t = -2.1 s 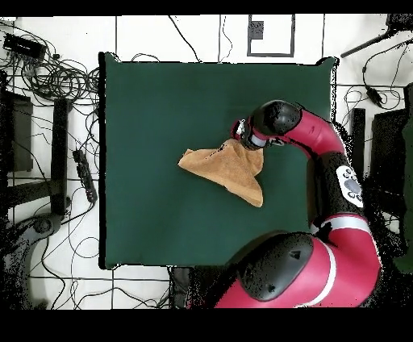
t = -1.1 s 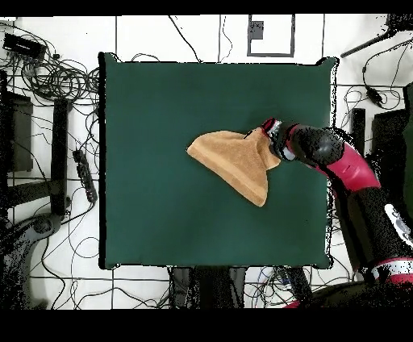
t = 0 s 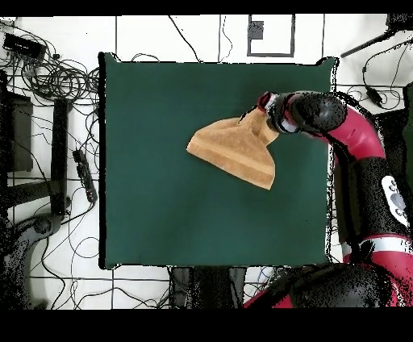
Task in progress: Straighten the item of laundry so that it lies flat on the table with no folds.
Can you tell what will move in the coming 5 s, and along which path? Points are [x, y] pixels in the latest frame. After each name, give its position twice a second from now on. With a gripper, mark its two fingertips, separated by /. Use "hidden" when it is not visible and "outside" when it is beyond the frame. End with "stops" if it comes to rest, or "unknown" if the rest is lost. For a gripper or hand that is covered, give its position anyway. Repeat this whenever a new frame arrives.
tan towel: [239, 145] [250, 130] [252, 126] [252, 126] [253, 125] stops
gripper: [265, 105]/[266, 106] [280, 90]/[282, 91] [279, 86]/[281, 87] [280, 86]/[282, 87] [277, 82]/[286, 89] [276, 82]/[285, 90] [276, 82]/[285, 90] [291, 97]/[298, 106] [330, 104]/[336, 113] [315, 90]/[323, 97] [267, 78]/[277, 84]

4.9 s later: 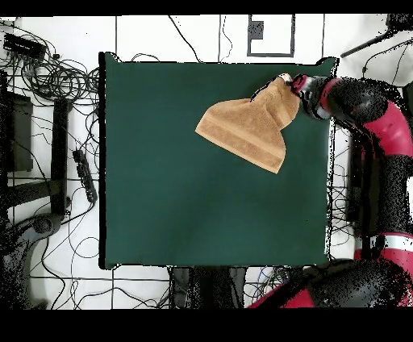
gripper: [289, 83]/[299, 89] [265, 76]/[276, 82] [292, 85]/[301, 91] [304, 87]/[312, 94] [295, 81]/[305, 88] [297, 85]/[306, 92] [299, 105]/[306, 112] [298, 102]/[305, 109] [296, 99]/[303, 106] [295, 98]/[302, 105] [291, 95]/[298, 102]

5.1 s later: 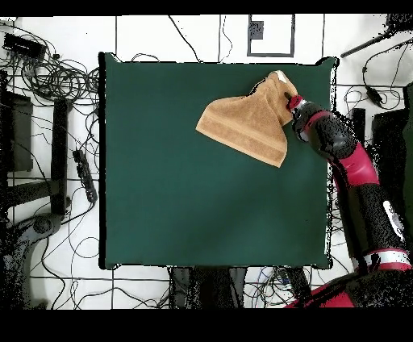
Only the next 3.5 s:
gripper: [289, 94]/[296, 101] [288, 93]/[295, 100] [287, 92]/[294, 100] [286, 93]/[292, 101] [286, 99]/[286, 99] [285, 99]/[285, 99] [286, 105]/[286, 105] [295, 110]/[295, 110]

